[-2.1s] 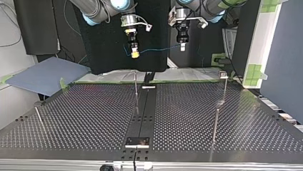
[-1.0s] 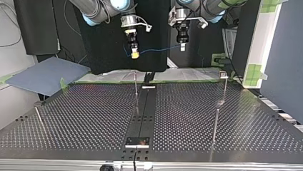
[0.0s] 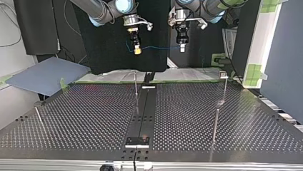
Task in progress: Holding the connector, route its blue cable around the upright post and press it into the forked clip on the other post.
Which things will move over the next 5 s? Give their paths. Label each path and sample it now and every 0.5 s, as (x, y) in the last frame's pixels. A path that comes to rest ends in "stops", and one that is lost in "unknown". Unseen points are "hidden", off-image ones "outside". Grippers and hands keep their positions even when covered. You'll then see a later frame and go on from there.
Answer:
blue cable: (174, 49) (174, 49) (173, 52) (171, 58) (172, 65) (174, 70) (177, 75) (180, 80) (186, 85) (188, 93) (193, 102)
robot's left gripper: (182, 50) (182, 50) (180, 54) (182, 60) (186, 63) (196, 68) (202, 72) (215, 77) (226, 84) (228, 90) (236, 103)
robot's right gripper: (138, 51) (138, 51) (136, 55) (131, 51) (130, 57) (130, 66) (126, 74) (127, 81) (129, 84) (128, 93) (128, 102)

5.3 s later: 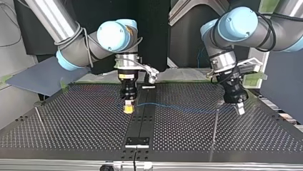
blue cable: (196, 108) (201, 114) (204, 120) (201, 124) (197, 123) (194, 121) (190, 117) (186, 112) (182, 106) (179, 99) (179, 93)
robot's left gripper: (242, 112) (249, 122) (260, 132) (242, 131) (228, 128) (223, 127) (220, 126) stops
robot's right gripper: (130, 107) (134, 110) (135, 112) (133, 111) (131, 106) (130, 99) (127, 92) (119, 86) (111, 78) (105, 66) (108, 59)

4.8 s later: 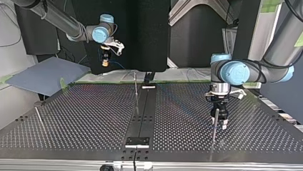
blue cable: (178, 95) (179, 90) (179, 88) (179, 85) stops
robot's left gripper: (220, 125) (220, 125) (220, 125) (220, 125) (221, 125) (223, 125) (224, 124) (224, 122) (224, 122) (227, 115) (237, 108)
robot's right gripper: (106, 62) (112, 50) (112, 37) (110, 37) (109, 46) (106, 51) (98, 58) (97, 59) (99, 58) stops

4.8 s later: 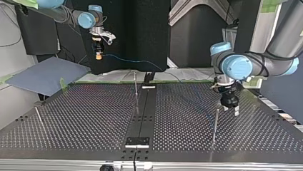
robot's left gripper: (232, 111) (239, 98) (244, 97) (257, 108) (249, 101) (227, 94) (230, 94) (234, 93) (238, 93) (238, 93) (238, 96)

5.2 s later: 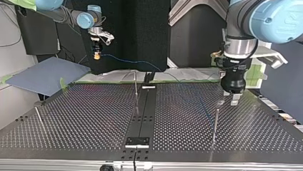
robot's left gripper: (232, 98) (214, 90) (197, 85) (184, 88) (184, 90) (194, 97) (197, 103) (199, 106) (198, 101) (201, 103) (204, 110)

